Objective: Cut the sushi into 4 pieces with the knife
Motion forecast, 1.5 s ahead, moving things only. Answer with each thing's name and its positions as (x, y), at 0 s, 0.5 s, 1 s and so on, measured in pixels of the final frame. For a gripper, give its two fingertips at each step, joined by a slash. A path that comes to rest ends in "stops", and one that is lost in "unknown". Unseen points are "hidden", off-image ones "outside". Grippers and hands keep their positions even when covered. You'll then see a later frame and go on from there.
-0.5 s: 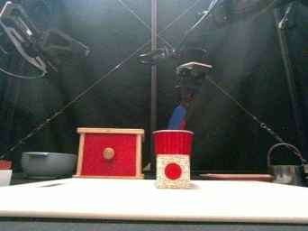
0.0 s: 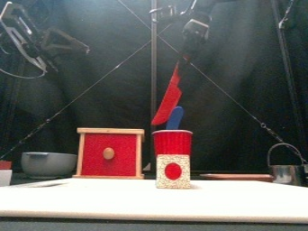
red plastic knife: (168, 96) (160, 61) (156, 59) (156, 59)
left gripper: (89, 48)/(88, 52) (89, 28)/(96, 52) (118, 42)/(120, 64) (131, 61)/(130, 76)
right gripper: (178, 70)/(183, 73) (188, 37)/(189, 43) (187, 43)/(188, 49) (186, 44)/(187, 50)

